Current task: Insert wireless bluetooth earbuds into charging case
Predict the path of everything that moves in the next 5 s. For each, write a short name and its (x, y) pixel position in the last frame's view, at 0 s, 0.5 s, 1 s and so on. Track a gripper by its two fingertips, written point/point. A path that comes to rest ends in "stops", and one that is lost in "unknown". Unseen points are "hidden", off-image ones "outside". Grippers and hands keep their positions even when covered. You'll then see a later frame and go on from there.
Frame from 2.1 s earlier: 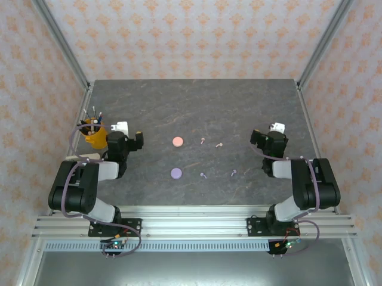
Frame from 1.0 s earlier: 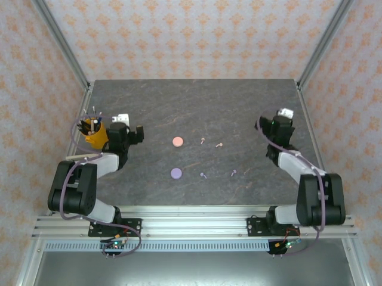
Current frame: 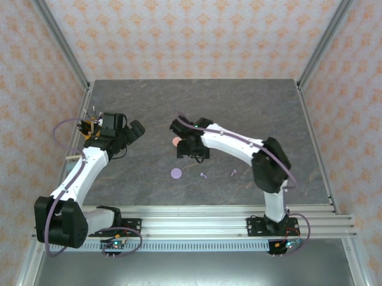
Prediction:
purple round earbud charging case: (176, 173) (176, 173) (176, 173) (176, 173) (176, 173) (176, 174) (177, 170) (184, 161) (185, 153) (185, 150) (183, 149)
left gripper: (140, 122)/(124, 132) (138, 122)/(123, 132) (137, 122)/(123, 132) (137, 122)/(123, 132) (137, 122)/(123, 133) (138, 123)/(123, 133) (140, 127)/(126, 140) (145, 138)/(131, 157) (159, 148)/(143, 167) (170, 151)/(156, 165) (177, 151)/(169, 161)
right gripper: (180, 157)/(206, 158) (167, 169)/(193, 167) (166, 173)/(190, 172) (165, 175)/(187, 174) (166, 174)/(185, 174) (167, 174)/(183, 174) (170, 170)/(184, 171) (177, 158)/(190, 164) (179, 149)/(191, 157) (180, 145)/(191, 155) (179, 143)/(189, 154)

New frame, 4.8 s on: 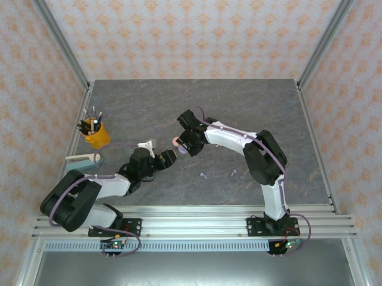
purple round earbud charging case: (183, 149) (183, 148) (182, 148) (182, 148) (182, 148) (182, 148) (182, 148) hidden hidden (179, 139) (181, 140)
left gripper: (175, 153)/(165, 163) (180, 148)/(175, 157) (181, 147)/(178, 155) (181, 147)/(179, 153) (181, 147)/(180, 151) (182, 147)/(180, 151) (182, 146)/(180, 151) (184, 146)/(181, 151) (180, 141)/(179, 145) (180, 139)/(179, 142) (183, 139)/(181, 142)
right gripper: (179, 143)/(189, 154) (179, 142)/(189, 154) (178, 142)/(189, 154) (178, 142)/(189, 154) (178, 141)/(189, 154) (178, 141)/(189, 154) (178, 140)/(189, 154) (178, 135)/(192, 153) (192, 134)/(206, 148) (196, 137)/(210, 145) (186, 140)/(202, 146)

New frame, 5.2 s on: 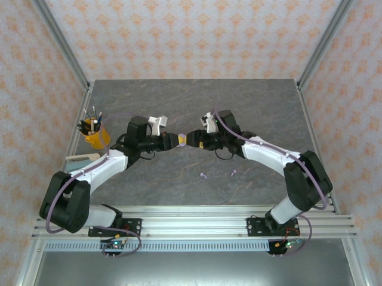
purple round earbud charging case: (181, 140) (181, 140) (182, 140) (186, 140) (189, 140) (192, 140) (193, 140) (193, 139) (194, 140) (194, 142) (195, 143)
left gripper: (183, 139)/(181, 142) (182, 139)/(181, 142) (183, 140)/(182, 143) (187, 140)/(185, 143) (190, 140)/(189, 143) stops
right gripper: (184, 139)/(200, 145) (184, 138)/(199, 144) (190, 138)/(204, 144) (192, 139)/(201, 144) (194, 139)/(198, 143) (195, 140)/(197, 142) stops

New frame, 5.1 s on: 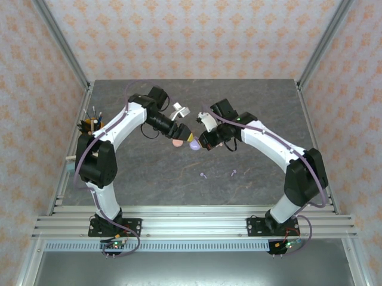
left gripper: (193, 139)/(192, 142) (195, 142)/(193, 144) (197, 145)/(194, 146) (199, 147)/(195, 147) (197, 145)/(194, 145) (196, 145)/(194, 145) stops
right gripper: (198, 141)/(201, 145) (198, 141)/(200, 144) (198, 140)/(200, 144) (198, 139)/(200, 144) (198, 139)/(200, 143) (198, 139)/(200, 143) (198, 138)/(200, 142) (198, 138)/(200, 142) (199, 135)/(201, 139) (202, 130)/(204, 134) (204, 129)/(205, 132)

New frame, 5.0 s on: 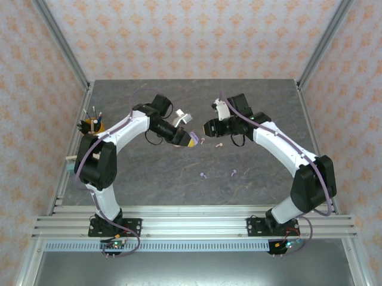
purple round earbud charging case: (193, 139) (187, 135) (188, 135) (186, 131) (187, 130) (192, 130) (193, 132) (193, 139) stops
left gripper: (193, 145)/(192, 142) (189, 142)/(185, 137) (190, 141)/(184, 137) (189, 137)/(182, 134) (191, 136)/(184, 132) (194, 136)/(188, 131) (195, 139)/(189, 134) (193, 147)/(191, 142) stops
right gripper: (204, 129)/(205, 132) (213, 133)/(215, 135) (217, 136)/(218, 139) (213, 136)/(215, 138) (208, 130)/(210, 133) (205, 124)/(207, 127) (204, 126)/(205, 129) (201, 129)/(202, 132) (198, 133)/(200, 136) stops

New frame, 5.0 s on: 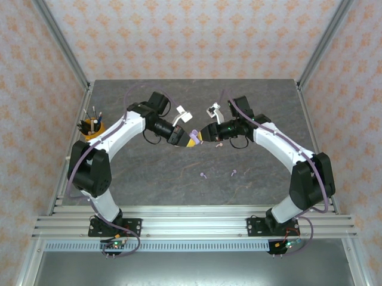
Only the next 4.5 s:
purple round earbud charging case: (195, 138) (194, 139) (195, 138) (197, 136) (200, 135) (204, 136) (205, 133) (204, 125) (202, 119) (199, 116)
left gripper: (195, 145)/(192, 141) (193, 146)/(191, 142) (193, 144)/(192, 141) (187, 141)/(181, 134) (181, 137)/(170, 126) (173, 129)/(157, 121) (162, 115)/(142, 115) (156, 107)/(135, 107) (165, 112)/(148, 107) (181, 126)/(169, 111)
right gripper: (198, 136)/(199, 139) (197, 138)/(199, 140) (198, 137)/(199, 139) (201, 136)/(203, 139) (204, 135)/(206, 138) (208, 135)/(209, 137) (209, 131)/(211, 133) (207, 123)/(210, 124) (204, 117)/(207, 118) (200, 116)/(203, 115)

